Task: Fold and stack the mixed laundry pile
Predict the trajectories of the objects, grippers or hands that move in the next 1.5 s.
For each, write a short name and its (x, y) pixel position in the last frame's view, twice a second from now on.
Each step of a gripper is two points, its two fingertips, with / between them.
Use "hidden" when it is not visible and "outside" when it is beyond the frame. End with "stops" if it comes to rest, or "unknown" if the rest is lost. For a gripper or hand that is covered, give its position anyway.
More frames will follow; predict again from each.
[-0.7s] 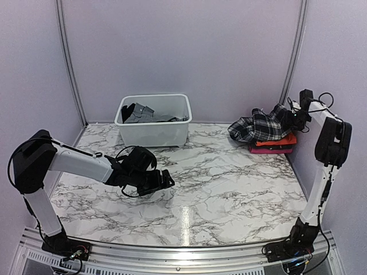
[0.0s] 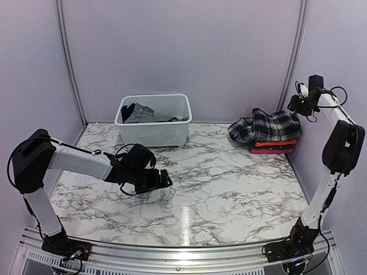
robot's left gripper: (152, 189)/(171, 184) (146, 165)/(166, 161) (120, 125)/(143, 119) (102, 141)/(126, 135)
robot's right gripper: (288, 108)/(296, 111) (283, 129)/(292, 133) (279, 94)/(294, 101) (241, 121)/(256, 122)

